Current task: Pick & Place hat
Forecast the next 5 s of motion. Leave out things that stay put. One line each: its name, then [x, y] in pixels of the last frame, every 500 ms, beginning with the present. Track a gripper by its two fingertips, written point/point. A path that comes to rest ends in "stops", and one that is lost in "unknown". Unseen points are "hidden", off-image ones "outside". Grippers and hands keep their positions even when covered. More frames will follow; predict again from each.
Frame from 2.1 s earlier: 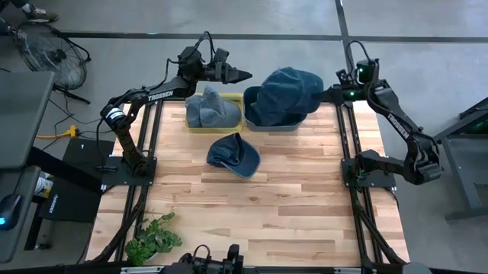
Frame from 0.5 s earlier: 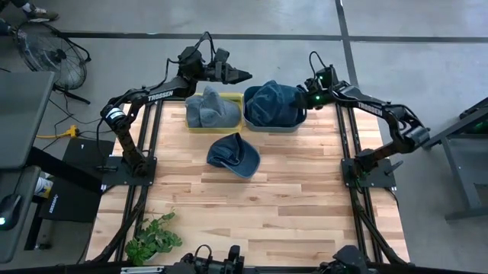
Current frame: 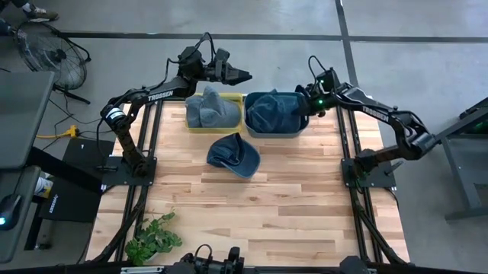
robot's left gripper: [252, 77]/[249, 73] [252, 79]/[249, 75] [251, 83]/[250, 78] [251, 86]/[248, 82] [251, 86]/[248, 82] [251, 85]/[249, 80] [251, 86]/[248, 82] stops
robot's right gripper: [291, 113]/[291, 113] [294, 114]/[294, 114] [293, 115]/[293, 115] [293, 109]/[298, 111] [306, 106]/[310, 107] [301, 110]/[301, 110] [296, 109]/[296, 109] [294, 115]/[294, 115] [286, 117]/[286, 117] [282, 120]/[282, 120] [286, 111]/[286, 111]

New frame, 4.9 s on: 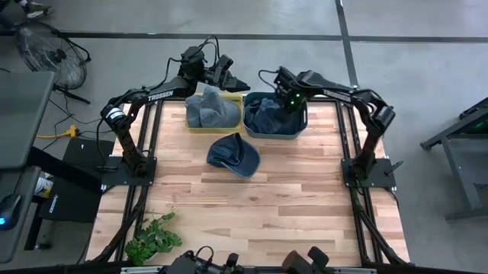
robot's left gripper: [250, 89]/[247, 85] [249, 91]/[245, 88] [248, 103]/[241, 104] [249, 147]/[248, 152] [229, 172]/[231, 183] [222, 157]/[223, 171] [216, 150]/[217, 164] [213, 152]/[213, 165] [219, 153]/[220, 165] [219, 156]/[220, 167] [221, 167]/[221, 168]
robot's right gripper: [285, 114]/[285, 114] [288, 106]/[288, 106] [297, 117]/[297, 117] [294, 140]/[294, 140] [296, 156]/[296, 155] stops

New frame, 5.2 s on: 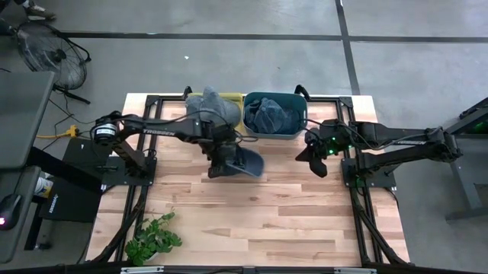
blue denim cap with light-edged brim: [237, 161] [249, 158] [261, 156] [267, 149] [272, 142] [281, 109] [286, 97] [294, 106] [291, 123] [285, 141] [283, 148]
robot's left gripper: [225, 168]/[225, 168] [238, 162]/[238, 163] [247, 158]/[246, 158] [252, 157]/[252, 157] [257, 152]/[256, 152] [269, 114]/[268, 114] [280, 95]/[280, 96] [289, 107]/[289, 107] [279, 133]/[279, 133] [276, 144]/[276, 144] [276, 145]/[276, 145]
robot's right gripper: [295, 160]/[295, 159] [304, 166]/[304, 166] [307, 155]/[305, 152] [303, 155]/[300, 140] [303, 154]/[300, 139] [302, 146]/[302, 131] [302, 129]/[305, 112] [319, 123]/[324, 108] [329, 127]/[332, 113] [313, 141]/[314, 126] [304, 151]/[303, 139]

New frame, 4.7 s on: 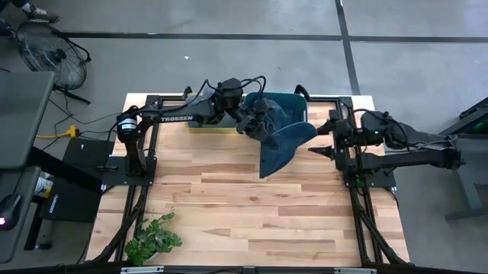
blue denim cap with light-edged brim: [283, 148] [284, 147] [285, 146] [285, 145] [286, 146] [285, 147] [282, 147] [287, 117] [284, 108] [298, 100] [299, 99]
robot's left gripper: [276, 145]/[276, 145] [275, 147]/[275, 147] [276, 146]/[276, 146] [279, 145]/[276, 146] [276, 138]/[274, 139] [277, 121]/[276, 123] [271, 101]/[270, 103] [263, 88]/[261, 90] [261, 93]/[257, 95] stops
robot's right gripper: [308, 149]/[307, 135] [304, 148]/[303, 141] [304, 148]/[304, 147] [304, 147]/[304, 147] [305, 149]/[305, 149] [306, 153]/[306, 153] [305, 150]/[305, 150] [305, 126]/[305, 126] [300, 110]/[300, 110] [315, 102]/[316, 102] [316, 105]/[316, 105]

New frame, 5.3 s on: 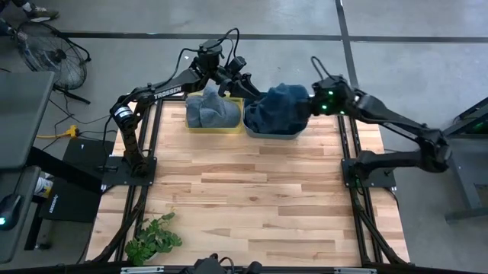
robot's right gripper: [297, 105]/[297, 105] [279, 102]/[279, 102] [280, 101]/[280, 101] [283, 107]/[284, 107] [283, 108]/[283, 108] [286, 109]/[289, 109] [294, 102]/[299, 103] [300, 100]/[300, 100] [293, 104]/[293, 104] [292, 104]/[292, 104] [285, 109]/[285, 109]

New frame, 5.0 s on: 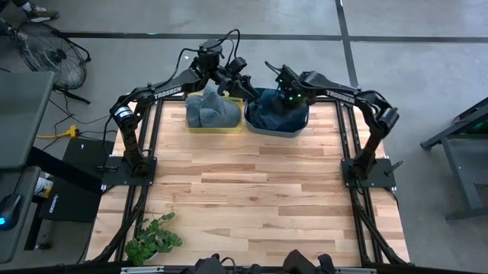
robot's left gripper: [259, 97]/[254, 98] [258, 98]/[253, 99] [257, 99]/[252, 100] [249, 87]/[243, 89] [230, 88]/[227, 92] [218, 110]/[215, 117] [200, 132]/[200, 137] [197, 145]/[199, 150] stops
robot's right gripper: [285, 109]/[285, 109] [282, 117]/[282, 117] [282, 112]/[282, 112] [282, 106]/[282, 106] [282, 100]/[282, 100] [288, 122]/[288, 122] [294, 140]/[294, 140] [296, 148]/[296, 148] [300, 152]/[300, 152] stops

